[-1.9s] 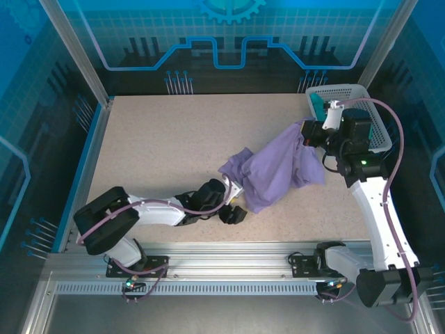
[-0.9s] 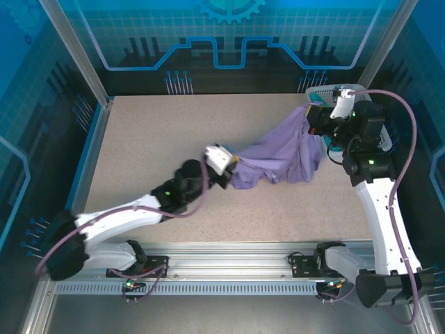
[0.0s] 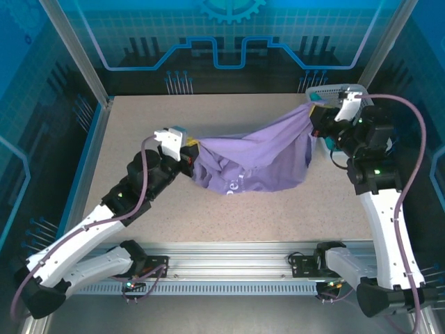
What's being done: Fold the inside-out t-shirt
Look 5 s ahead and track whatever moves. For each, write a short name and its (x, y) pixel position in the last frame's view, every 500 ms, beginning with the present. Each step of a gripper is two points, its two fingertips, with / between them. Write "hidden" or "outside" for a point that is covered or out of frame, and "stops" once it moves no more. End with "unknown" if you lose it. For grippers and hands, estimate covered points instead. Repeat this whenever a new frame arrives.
purple t-shirt: (257, 154) (254, 167) (254, 166) (249, 170) (241, 172) (241, 173) (241, 175) (240, 176) (238, 177) (238, 179) (235, 182)
robot's left gripper: (197, 140)/(197, 140) (209, 168)/(209, 168) (212, 192)/(212, 192) (209, 195)/(209, 195) (203, 188)/(213, 191) (227, 177)/(237, 186) (220, 168)/(221, 168) (209, 168)/(210, 168) (209, 166)/(209, 167) (205, 169)/(209, 172) (208, 163)/(220, 174)
robot's right gripper: (314, 106)/(314, 106) (274, 145)/(287, 145) (246, 193)/(259, 190) (246, 165)/(247, 165) (240, 158)/(241, 158) (240, 163)/(240, 163) (241, 166)/(244, 164) (233, 178)/(240, 166) (216, 177)/(216, 176) (224, 167)/(225, 167) (225, 169)/(226, 169)

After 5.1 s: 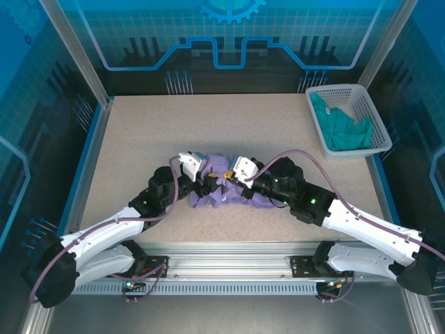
robot's left gripper: (210, 162)/(222, 172) (213, 160)/(214, 161) (212, 164)/(213, 165) (211, 165)/(212, 165) (209, 168)/(210, 169) (211, 171)/(212, 172) (211, 169)/(212, 169) (209, 167)/(209, 167) (209, 168)/(210, 168) (204, 165)/(210, 167) (198, 169)/(208, 173)
robot's right gripper: (225, 170)/(225, 170) (246, 158)/(249, 156) (241, 173)/(249, 165) (252, 169)/(262, 163) (228, 191)/(233, 180) (221, 174)/(224, 167) (231, 170)/(232, 170) (241, 168)/(244, 164) (233, 174)/(238, 165) (245, 164)/(245, 164) (243, 166)/(243, 166)

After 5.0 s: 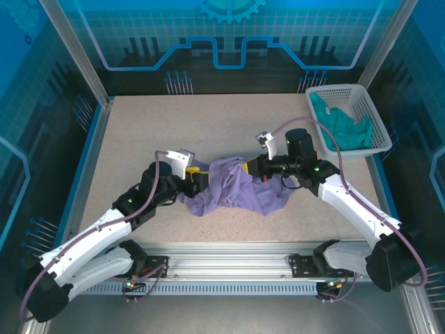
robot's left gripper: (199, 169)/(209, 174) (215, 169)/(221, 175) (220, 166)/(226, 170) (230, 163)/(230, 164) (216, 171)/(216, 171) (212, 168)/(212, 168) (212, 169)/(212, 169) (210, 167)/(210, 167) (211, 165)/(212, 165) (214, 164)/(214, 164) (224, 166)/(228, 166)
robot's right gripper: (243, 166)/(243, 166) (248, 162)/(248, 162) (249, 161)/(249, 161) (253, 157)/(254, 157) (243, 164)/(249, 161) (233, 185)/(239, 173) (226, 183)/(229, 170) (223, 179)/(225, 167) (223, 168)/(223, 165) (252, 155)/(252, 154) (265, 154)/(265, 154)

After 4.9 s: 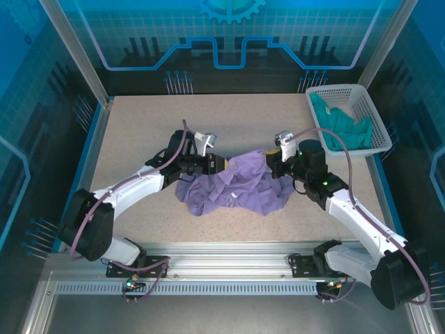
purple t-shirt: (237, 184) (238, 185) (239, 185) (239, 185) (240, 184) (240, 184) (240, 184) (240, 184) (229, 182) (226, 183) (220, 181)
robot's left gripper: (225, 164)/(227, 164) (224, 168)/(231, 168) (223, 174)/(232, 176) (233, 176)/(240, 177) (232, 178)/(237, 179) (233, 179)/(236, 180) (236, 182)/(240, 183) (240, 180)/(240, 180) (195, 152)/(195, 152) (172, 148)/(172, 148) (171, 149)/(172, 149)
robot's right gripper: (266, 154)/(266, 154) (264, 154)/(264, 154) (265, 152)/(265, 152) (265, 152)/(265, 152) (266, 151)/(266, 151) (266, 151)/(267, 151) (266, 149)/(266, 149) (265, 150)/(266, 150) (235, 152)/(242, 149) (258, 176)/(271, 172) (267, 163)/(267, 163)

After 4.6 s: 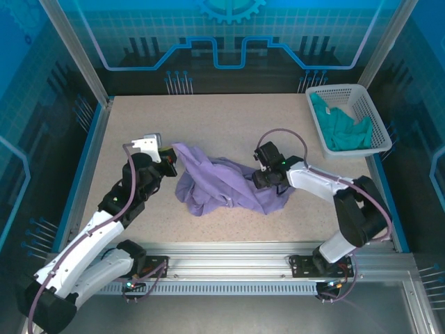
purple t-shirt: (226, 184) (218, 180) (210, 176) (202, 173) (206, 177) (207, 177) (207, 177) (214, 174) (220, 165) (214, 174) (210, 180)
robot's left gripper: (172, 148)/(172, 148) (170, 146)/(170, 146) (96, 93)/(96, 93) (133, 148)/(133, 147) (144, 162)/(144, 162) (146, 159)/(146, 159) (147, 159)/(147, 159) (147, 159)/(147, 158) (114, 120)/(115, 120) (133, 138)/(133, 138) (135, 137)/(136, 137)
robot's right gripper: (259, 180)/(271, 175) (270, 154)/(271, 154) (318, 113)/(319, 113) (275, 197)/(276, 197) (265, 185)/(274, 185) (256, 183)/(264, 182) (253, 180)/(259, 180) (266, 158)/(266, 158) (299, 120)/(300, 120) (264, 146)/(265, 146) (266, 160)/(273, 162)

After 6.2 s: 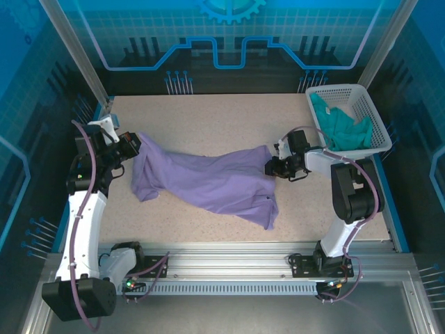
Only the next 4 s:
purple t-shirt: (210, 180) (210, 180) (217, 174) (202, 155) (195, 135) (190, 116) (195, 115) (213, 141) (203, 158)
robot's left gripper: (137, 137)/(137, 137) (137, 137)/(137, 137) (138, 134)/(138, 134) (67, 106)/(67, 106) (100, 71)/(100, 71) (89, 49)/(89, 49) (13, 77)/(13, 77) (112, 23)/(112, 23) (154, 77)/(164, 73)
robot's right gripper: (265, 172)/(269, 173) (267, 164)/(267, 164) (272, 148)/(272, 148) (352, 119)/(352, 119) (332, 90)/(332, 90) (328, 79)/(328, 79) (395, 105)/(396, 105) (333, 62)/(334, 62) (277, 83)/(283, 83)

